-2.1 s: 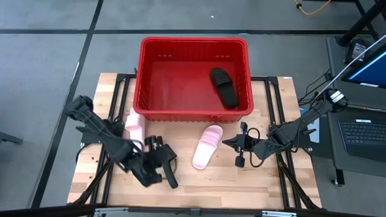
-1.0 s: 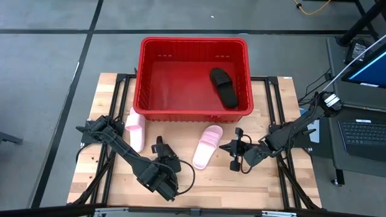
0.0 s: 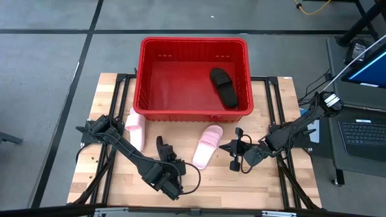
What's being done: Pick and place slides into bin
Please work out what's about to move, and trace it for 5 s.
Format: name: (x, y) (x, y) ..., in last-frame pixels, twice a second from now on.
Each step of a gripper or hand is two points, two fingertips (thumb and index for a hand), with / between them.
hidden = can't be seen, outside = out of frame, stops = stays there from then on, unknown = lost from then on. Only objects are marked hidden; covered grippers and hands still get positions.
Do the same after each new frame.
black slide sandal: (167, 162) (167, 162) (167, 162) (163, 161) (159, 162) (168, 160) (175, 158) (181, 155) stops
left gripper: (165, 159)/(179, 166) (166, 158)/(179, 164) (168, 157)/(174, 160) (166, 157)/(169, 158) (160, 157)/(163, 158) (167, 155)/(170, 157) (173, 154)/(176, 155) (178, 149)/(180, 151) stops
right gripper: (219, 146)/(219, 148) (220, 146)/(220, 148) (220, 146)/(220, 148) (220, 146)/(220, 148) (220, 146)/(220, 148) (217, 147)/(217, 149) (213, 150)/(213, 152) (200, 157)/(200, 160) (194, 153)/(193, 162) (189, 150)/(187, 164) (186, 148)/(184, 163)

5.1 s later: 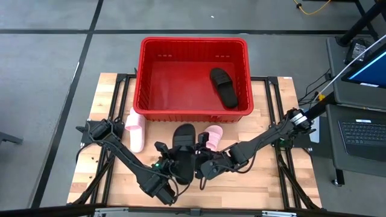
black slide sandal: (183, 154) (183, 154) (186, 155) (190, 152) (198, 140) (201, 116) (203, 93) (202, 82) (202, 71) (200, 67) (199, 69)
left gripper: (180, 148)/(182, 150) (179, 147)/(183, 152) (180, 153)/(183, 158) (176, 157)/(178, 161) (167, 159)/(168, 160) (162, 140)/(162, 142) (155, 123)/(156, 125) (146, 109)/(146, 111) (138, 100)/(138, 102) (136, 105)/(137, 107) (136, 104)/(136, 106)
right gripper: (185, 148)/(184, 162) (185, 152)/(185, 156) (187, 150)/(187, 153) (192, 144)/(192, 147) (201, 133)/(201, 136) (202, 108)/(202, 111) (203, 85)/(203, 88) (204, 74)/(204, 77) (204, 63)/(204, 66) (202, 59)/(202, 62) (202, 61)/(202, 64)

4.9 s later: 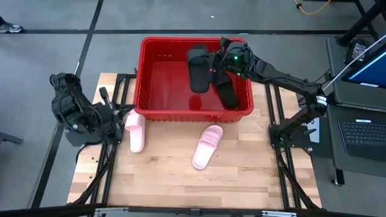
black slide sandal: (198, 69) (200, 70) (203, 72) (203, 75) (201, 76) (201, 79) stops
left gripper: (135, 105)/(135, 107) (139, 100)/(139, 102) (143, 95)/(143, 97) (149, 91)/(149, 92) (152, 89)/(152, 90) stops
right gripper: (201, 61)/(201, 64) (202, 62)/(202, 65) (205, 64)/(205, 67) (205, 67)/(205, 70) (202, 69)/(202, 72) (202, 72)/(202, 75) (205, 74)/(205, 77) (202, 73)/(202, 76) stops
hand on the right: outside outside (232, 215)/(237, 208) (231, 212)/(235, 205) (225, 203)/(228, 194) (223, 200)/(226, 191) (225, 200)/(229, 192) (223, 201)/(226, 192) (225, 200)/(229, 190) stops

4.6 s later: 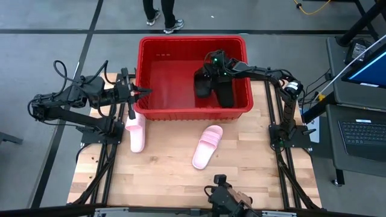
left gripper: (152, 90)/(152, 92) (152, 90)/(152, 92) (152, 90)/(152, 92) (153, 90)/(153, 92) (153, 92)/(153, 94) (153, 93)/(153, 95) (154, 96)/(154, 98) (155, 101)/(155, 102) (154, 105)/(154, 107) (152, 111)/(152, 113) (145, 123)/(146, 125)
right gripper: (203, 72)/(203, 76) (202, 71)/(203, 77) (202, 70)/(204, 79) (201, 68)/(204, 80) (201, 70)/(204, 82) (201, 73)/(203, 84) (201, 77)/(202, 87) (200, 84)/(201, 90) (206, 89)/(206, 93) (218, 93)/(218, 95) (220, 94)/(220, 96)

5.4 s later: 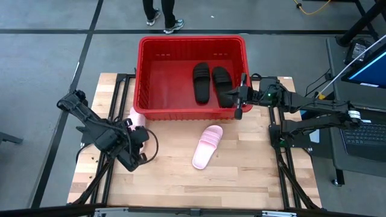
left gripper: (140, 133)/(142, 135) (135, 131)/(142, 134) (131, 128)/(142, 134) (128, 127)/(141, 134) (126, 127)/(139, 132) (125, 126)/(138, 132) (125, 126)/(138, 131) (127, 124)/(137, 128) (130, 123)/(134, 125) (131, 124)/(134, 126) (135, 128)/(138, 130)

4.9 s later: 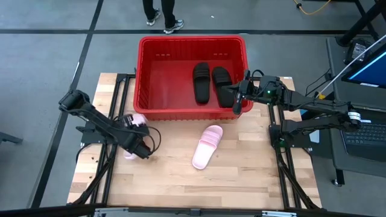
pink slide sandal: (135, 136) (152, 136) (169, 135) (184, 129) (182, 92) (175, 64) (174, 59) (177, 64) (179, 74) (180, 78) (183, 78)
left gripper: (132, 128)/(135, 130) (149, 128)/(151, 130) (165, 128)/(167, 131) (180, 122)/(181, 124) (176, 87)/(178, 89) (170, 60)/(172, 61) (171, 55)/(174, 57) (176, 59)/(179, 61) (179, 68)/(182, 70) (181, 72)/(183, 74) (184, 72)/(186, 74)
right gripper: (223, 86)/(223, 88) (223, 87)/(223, 88) (223, 87)/(223, 89) (223, 87)/(223, 88) (223, 83)/(223, 84) (225, 77)/(225, 79) (228, 70)/(228, 72) stops
hand on the left: outside outside outside outside outside outside outside outside (157, 216)/(151, 209) (163, 210)/(157, 202) (166, 209)/(160, 200)

